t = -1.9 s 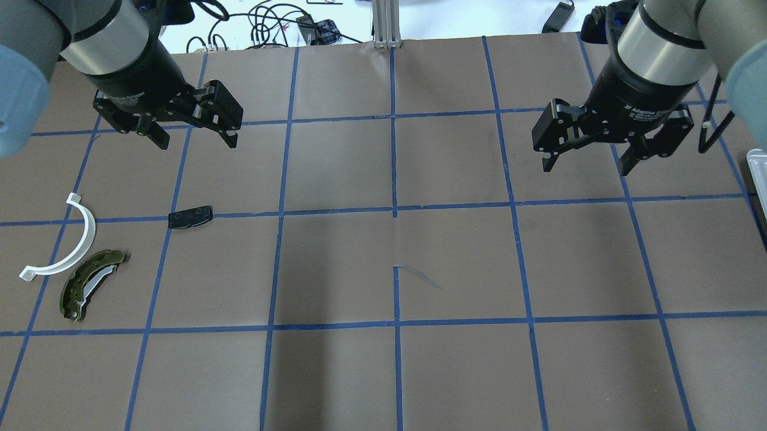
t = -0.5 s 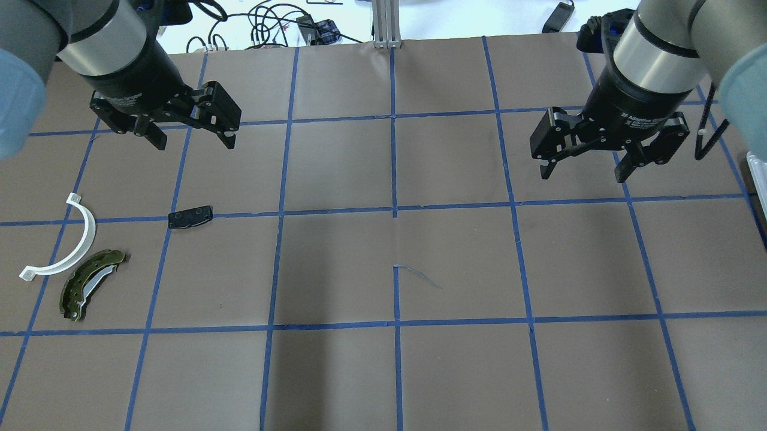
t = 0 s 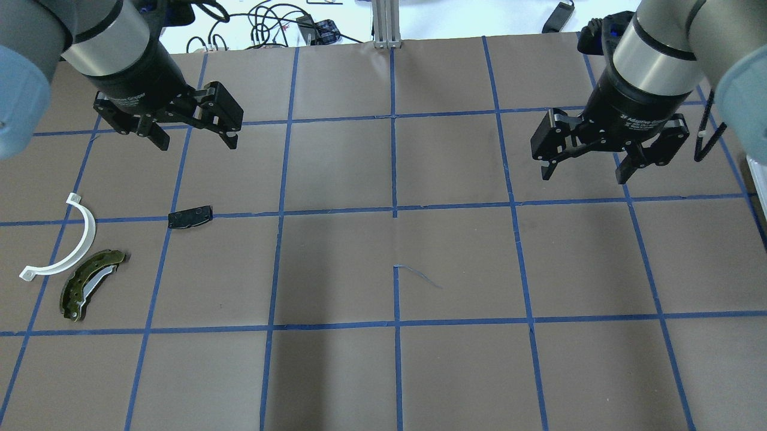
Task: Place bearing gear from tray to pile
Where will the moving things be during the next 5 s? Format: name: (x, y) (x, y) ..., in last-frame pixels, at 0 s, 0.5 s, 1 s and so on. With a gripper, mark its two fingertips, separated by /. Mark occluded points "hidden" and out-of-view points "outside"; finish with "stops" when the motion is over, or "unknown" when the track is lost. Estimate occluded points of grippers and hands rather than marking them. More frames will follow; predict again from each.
robot's right gripper: (547, 175)/(616, 179) (587, 167)/(658, 174) (660, 143)/(733, 160) (739, 141)/outside outside outside outside outside outside outside outside

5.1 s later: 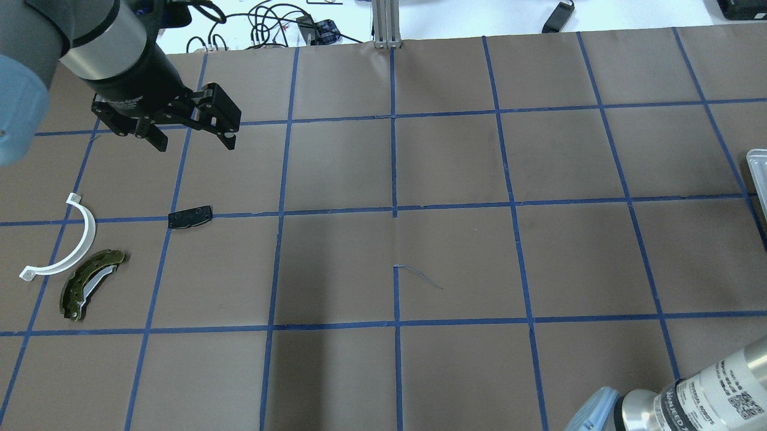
small black bearing gear: hidden hidden hidden hidden hidden (633, 138) (522, 158) (445, 188) (393, 217) (364, 234) (355, 237)
robot's right gripper: outside outside outside outside (744, 159)/(752, 162) (631, 136)/(639, 138) (519, 157)/(526, 158) (441, 190)/(448, 192) (389, 220)/(396, 221) (362, 235)/(369, 237) (354, 232)/(372, 235)

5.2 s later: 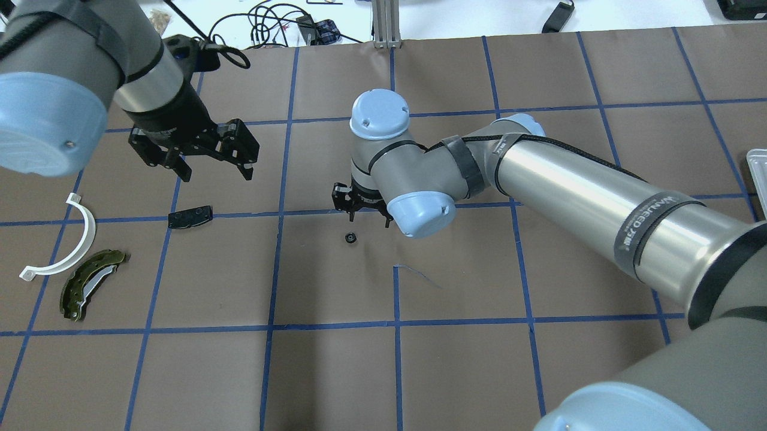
small black bearing gear: (351, 238) (351, 238) (351, 238) (351, 238) (351, 238) (351, 238) (322, 234) (267, 227) (214, 229) (168, 252) (169, 262)
robot's left gripper: (193, 177)/(249, 175) (270, 220)/(317, 219) (325, 240)/(367, 238) (332, 242)/(373, 240) (334, 238)/(373, 236) (336, 236)/(366, 235) (339, 232)/(352, 231) (282, 213)/(296, 212) (202, 229)/(215, 231) (163, 252)/(176, 253) (155, 255)/(182, 258)
robot's right gripper: (357, 218)/(387, 224) (413, 170)/(456, 181) (512, 136)/(558, 148) (584, 128)/(632, 139) (687, 139)/(736, 143) (762, 171)/outside outside outside outside outside outside

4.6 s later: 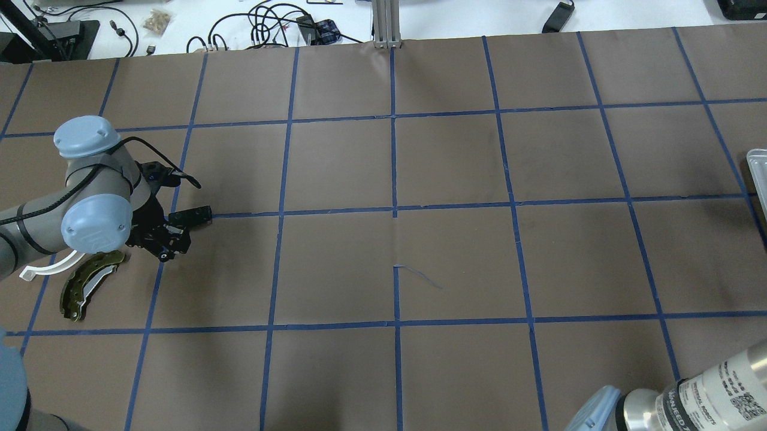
small black bearing gear: hidden hidden hidden hidden hidden hidden (540, 166) (440, 196) (386, 226) (372, 250) (372, 255)
robot's left gripper: (162, 256)/(176, 257) (151, 252)/(184, 256) (156, 222)/(198, 226) (177, 188)/(227, 187) (186, 160)/(247, 158) (188, 154)/(250, 152) (185, 153)/(248, 151) (183, 153)/(246, 151) (182, 154)/(245, 152) (181, 154)/(244, 152) (191, 166)/(251, 164)
robot's right gripper: outside outside outside outside outside (667, 159)/(678, 158) (533, 168)/(545, 169) (427, 203)/(439, 204) (377, 226)/(388, 228) (368, 254)/(379, 255) (362, 245)/(389, 248)

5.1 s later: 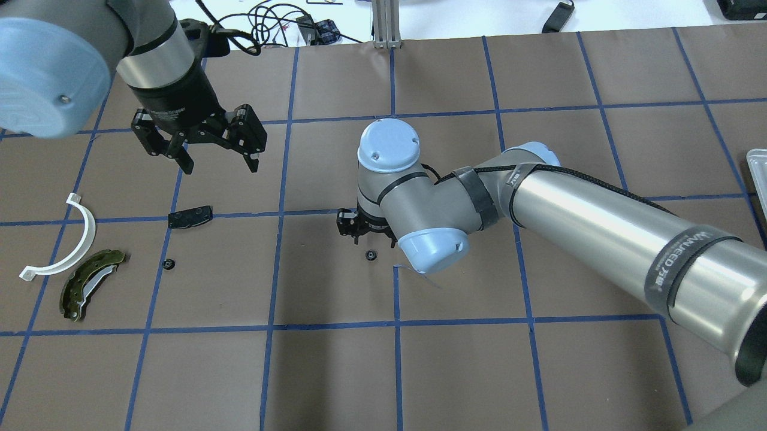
small black bearing gear: (372, 255) (372, 255) (372, 255) (372, 255) (372, 255) (371, 255) (362, 239) (329, 223) (270, 226) (196, 235) (151, 249)
robot's left gripper: (194, 171)/(254, 168) (244, 211)/(295, 209) (310, 249)/(354, 246) (338, 259)/(381, 259) (344, 256)/(385, 255) (353, 256)/(377, 256) (358, 244)/(370, 244) (331, 218)/(342, 217) (266, 226)/(277, 225) (191, 235)/(202, 236) (145, 249)/(156, 249)
robot's right gripper: (362, 240)/(391, 244) (397, 185)/(443, 189) (500, 165)/(551, 162) (533, 171)/(591, 167) (543, 161)/(606, 158) (547, 162)/(611, 157) (548, 161)/(612, 156) (549, 159)/(613, 154) (545, 163)/(610, 159) stops

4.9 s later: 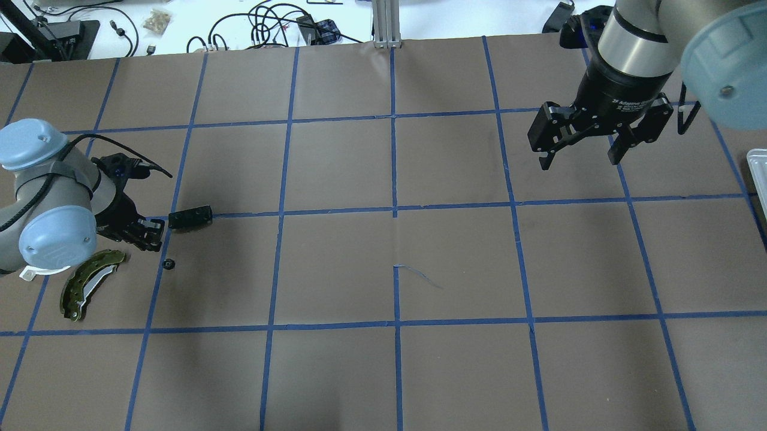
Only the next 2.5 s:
small black bearing gear: (150, 247) (156, 262) stops
robot's left gripper: (148, 247)/(159, 248) (143, 258)/(155, 259) (128, 251)/(165, 252) (133, 204)/(183, 202) (186, 183)/(245, 175) (195, 173)/(258, 166)

